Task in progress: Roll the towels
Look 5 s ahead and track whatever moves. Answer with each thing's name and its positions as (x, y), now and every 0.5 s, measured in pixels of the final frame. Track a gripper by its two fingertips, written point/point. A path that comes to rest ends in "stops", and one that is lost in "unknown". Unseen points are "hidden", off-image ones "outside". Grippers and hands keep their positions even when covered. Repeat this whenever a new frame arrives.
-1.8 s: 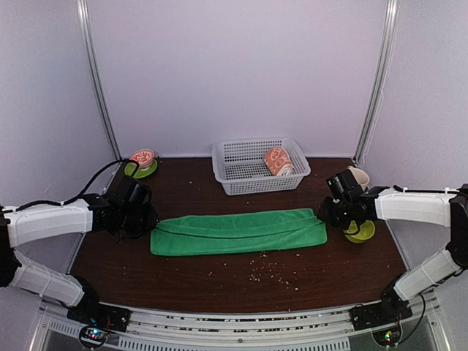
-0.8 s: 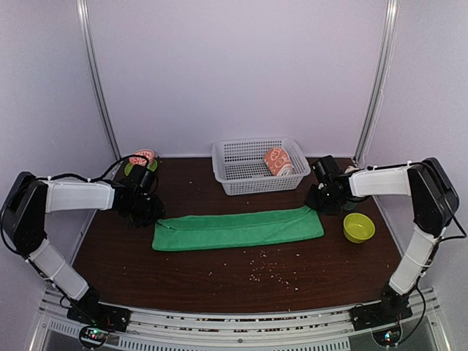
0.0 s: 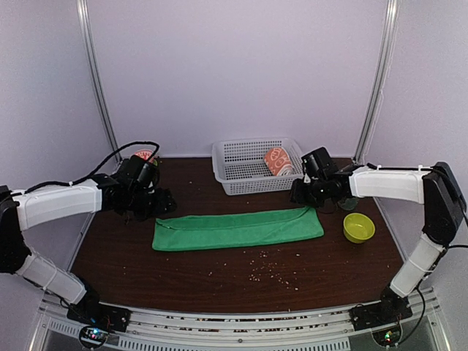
green towel: (238, 230) (238, 230) (238, 230) (238, 230) (238, 230) (234, 236) (227, 242) (226, 243) (231, 249) (242, 261) (244, 262)
robot's left gripper: (155, 212)/(176, 206) (189, 231)/(191, 231) (198, 238)/(199, 237) (199, 238)/(199, 238) (198, 239)/(199, 239) (195, 246)/(196, 246) (171, 227)/(194, 226) (173, 235)/(190, 237) (204, 264)/(215, 267) (183, 275)/(207, 282) (133, 235)/(158, 236)
robot's right gripper: (288, 196)/(301, 199) (258, 213)/(263, 213) (256, 225)/(259, 225) (252, 224)/(255, 224) (250, 204)/(253, 205) (250, 219)/(259, 219) (278, 223)/(296, 229) (296, 223)/(312, 232) (282, 215)/(297, 223) (287, 199)/(307, 204) (223, 284)/(238, 278)

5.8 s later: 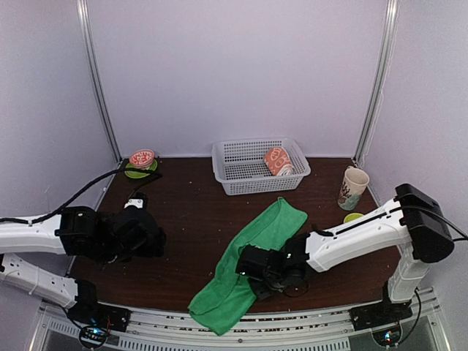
green towel: (247, 264) (275, 262) (279, 264) (279, 264) (279, 264) (279, 264) (278, 266) (267, 276) (243, 284) stops
robot's left gripper: (140, 236)/(166, 238) (173, 224)/(197, 229) (187, 218)/(210, 224) (175, 222)/(197, 227) (171, 225)/(193, 230) (165, 226)/(187, 230) (163, 233)/(185, 236) (158, 236)/(180, 238) (140, 228)/(162, 227) (157, 224)/(180, 229) (177, 223)/(199, 228)
robot's right gripper: (256, 288)/(268, 282) (306, 275)/(323, 270) (284, 206)/(302, 207) (263, 207)/(279, 208) (244, 212)/(260, 212) (244, 226)/(261, 223) (263, 230)/(280, 228) (222, 246)/(237, 243) (195, 278)/(215, 269) (276, 256)/(293, 252) (301, 300)/(314, 296)

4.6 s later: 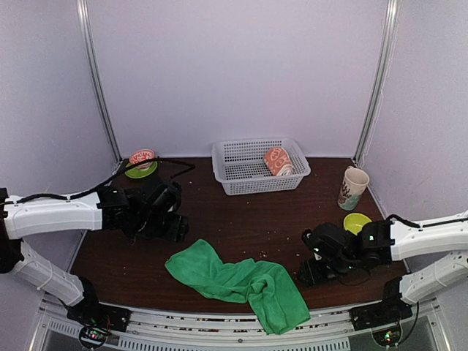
green towel: (241, 282) (241, 282) (246, 281) (254, 278) (261, 276) (260, 275) (257, 273) (246, 265) (241, 262) stops
robot's left gripper: (165, 224)/(187, 229) (179, 223)/(200, 229) (186, 219)/(207, 225) (192, 222)/(212, 228) (176, 241)/(196, 248) (181, 245)/(199, 251) (181, 248)/(182, 248) (160, 250)/(161, 250) (148, 231)/(169, 231) (129, 260)/(149, 258) (128, 268)/(148, 265)
robot's right gripper: (297, 279)/(313, 274) (300, 305)/(311, 301) (315, 290)/(315, 290) (338, 256)/(338, 256) (336, 256)/(337, 256) (335, 254)/(335, 254) (330, 252)/(330, 251) (313, 238)/(316, 237) (315, 227)/(332, 225) (328, 251)/(340, 251) (323, 252)/(332, 253)

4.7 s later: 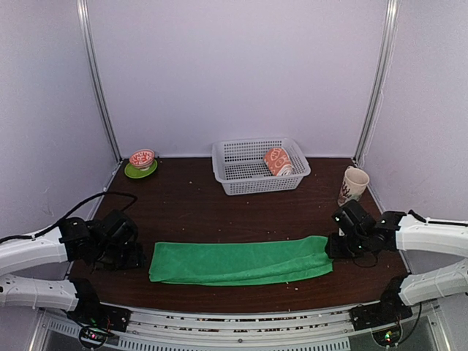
green towel: (241, 262) (241, 262) (241, 262) (241, 262) (241, 262) (245, 255) (243, 246) (243, 245) (243, 252) (242, 257) (242, 259)
robot's left gripper: (126, 262)/(146, 259) (130, 274)/(149, 270) (135, 275)/(152, 271) (144, 277)/(155, 273) (151, 271)/(151, 271) (154, 237)/(154, 237) (154, 209)/(154, 208) (158, 205)/(158, 204) (152, 230)/(152, 230) (149, 246)/(149, 246) (152, 255)/(152, 255)
robot's right gripper: (326, 249)/(337, 249) (325, 254)/(329, 254) (327, 251)/(328, 251) (328, 251)/(328, 251) (329, 248)/(329, 248) (333, 222)/(333, 222) (336, 206)/(336, 206) (327, 198)/(327, 198) (332, 215)/(332, 215) (335, 232)/(335, 232) (335, 240)/(335, 240)

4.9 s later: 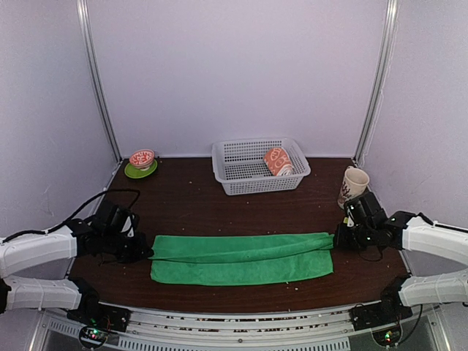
robot's left gripper: (152, 253)/(152, 253) (150, 258)/(151, 258) (150, 265)/(150, 265) (138, 269)/(156, 263) (154, 235)/(166, 232) (170, 247)/(180, 245) (162, 247)/(174, 244) (158, 249)/(170, 246) (167, 240)/(179, 237) (219, 261)/(230, 263) (216, 270)/(225, 272)
robot's right gripper: (335, 239)/(335, 239) (337, 248)/(337, 248) (338, 250)/(338, 250) (335, 249)/(351, 253) (325, 237)/(333, 238) (314, 267)/(321, 266) (313, 247)/(321, 246) (291, 275)/(299, 272) (301, 232)/(313, 232) (316, 239)/(324, 239) (314, 238)/(322, 238)

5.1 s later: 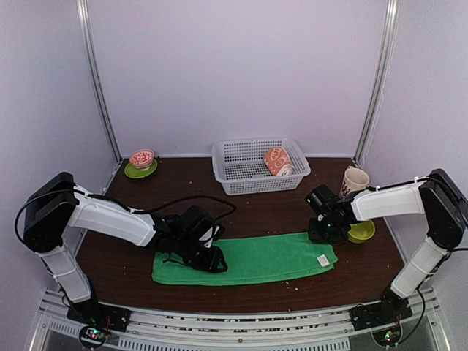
green towel: (243, 260) (242, 260) (242, 260) (242, 260) (242, 260) (248, 261) (257, 260) (251, 260) (244, 261) (237, 262) (230, 263)
robot's left gripper: (216, 270)/(225, 272) (214, 265)/(228, 267) (223, 236)/(237, 238) (219, 237)/(233, 239) (218, 236)/(232, 238) (210, 234)/(223, 236) (198, 248)/(210, 250) (207, 248)/(218, 250) (182, 232)/(193, 232) (152, 233)/(163, 231) (142, 235)/(153, 232)
robot's right gripper: (313, 237)/(322, 237) (309, 216)/(325, 218) (323, 244)/(338, 248) (326, 258)/(338, 263) (326, 261)/(328, 262) (339, 249)/(339, 249) (352, 232)/(352, 232) (342, 214)/(343, 214) (301, 213)/(302, 213) (248, 219)/(249, 219) (212, 238)/(213, 238)

